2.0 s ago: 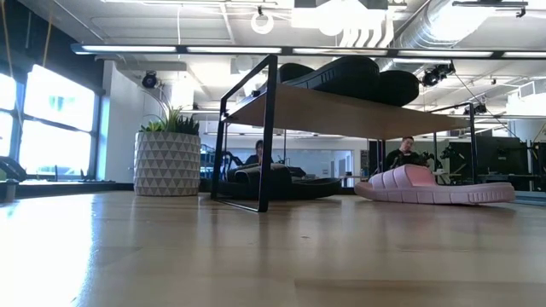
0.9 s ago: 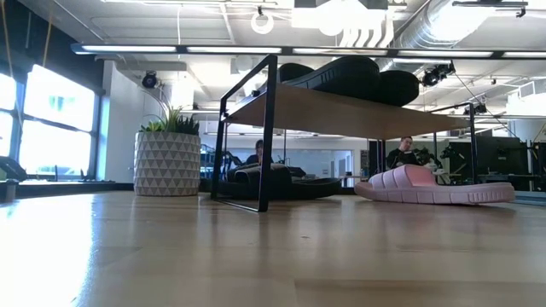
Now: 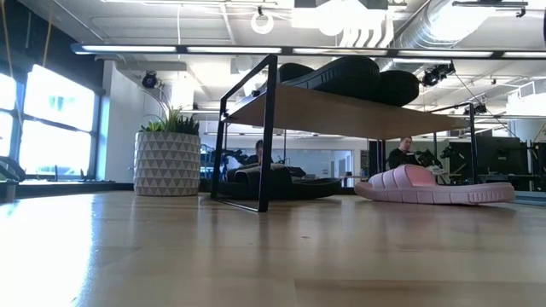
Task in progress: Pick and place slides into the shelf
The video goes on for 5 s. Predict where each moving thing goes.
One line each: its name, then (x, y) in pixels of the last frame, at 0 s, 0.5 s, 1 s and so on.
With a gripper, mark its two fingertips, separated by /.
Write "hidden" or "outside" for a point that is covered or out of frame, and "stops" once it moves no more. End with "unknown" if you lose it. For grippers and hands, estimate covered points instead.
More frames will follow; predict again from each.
pink slide sandal: hidden hidden hidden hidden hidden (476, 107) (466, 153) (447, 186) (432, 187) (428, 187) (428, 188)
robot's right gripper: outside outside outside outside outside outside outside (500, 179)/(505, 185) (472, 182)/(488, 199) (495, 163)/(517, 173) (519, 26)/(518, 31)

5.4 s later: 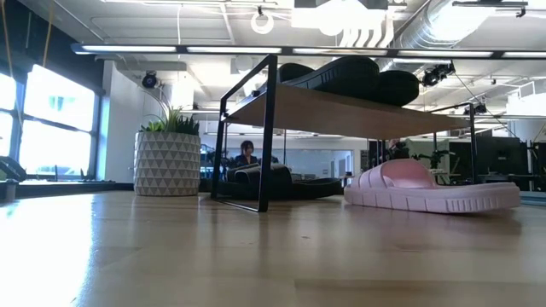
pink slide sandal: (428, 189) (425, 189) (407, 188) (399, 188) stops
robot's right gripper: outside (499, 207)/(499, 207) (457, 213)/(457, 213) (452, 209)/(452, 209) (457, 208)/(457, 208) (542, 151)/(542, 151) (542, 186)/(542, 186) (489, 182)/(489, 182) (492, 197)/(492, 197) (492, 193)/(492, 193) (495, 159)/(495, 159)

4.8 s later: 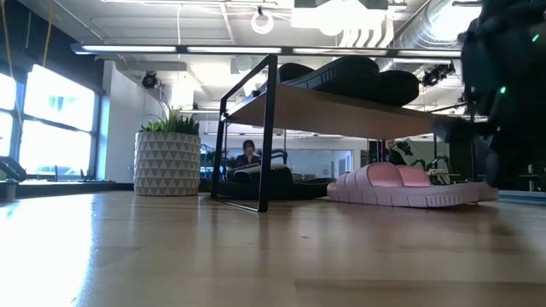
robot's left gripper: outside outside outside outside outside outside (237, 79)/(249, 61) (231, 134)/(245, 121) (226, 164)/(242, 152) (231, 168)/(248, 156) (235, 176)/(252, 163)
robot's right gripper: (494, 186)/(494, 186) (457, 184)/(457, 184) (431, 198)/(431, 198) (418, 195)/(418, 195) (428, 127)/(428, 127) (430, 32)/(430, 32) outside outside outside outside outside

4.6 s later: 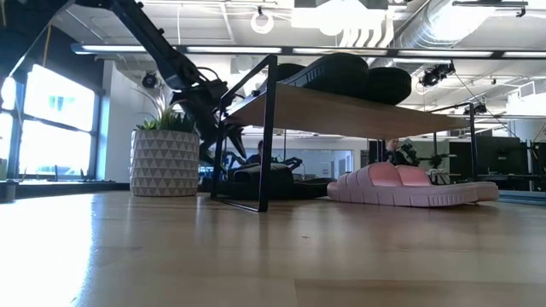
black slide sandal: (249, 181) (249, 181) (250, 180) (255, 165) (258, 115) (259, 48) (247, 21) (238, 4) stops
robot's left gripper: (232, 169)/(248, 157) (240, 174)/(254, 161) (253, 163)/(253, 163) (257, 144)/(257, 144) (251, 106)/(251, 105) (245, 32)/(245, 32) outside outside stops

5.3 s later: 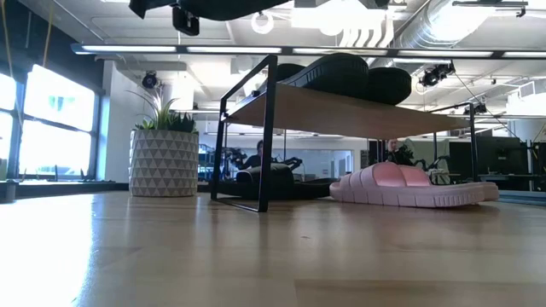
black slide sandal: (236, 3) (233, 2) (230, 2) (229, 2) (229, 2) (229, 2) (232, 3) (235, 3) (241, 3) (247, 4) (251, 3)

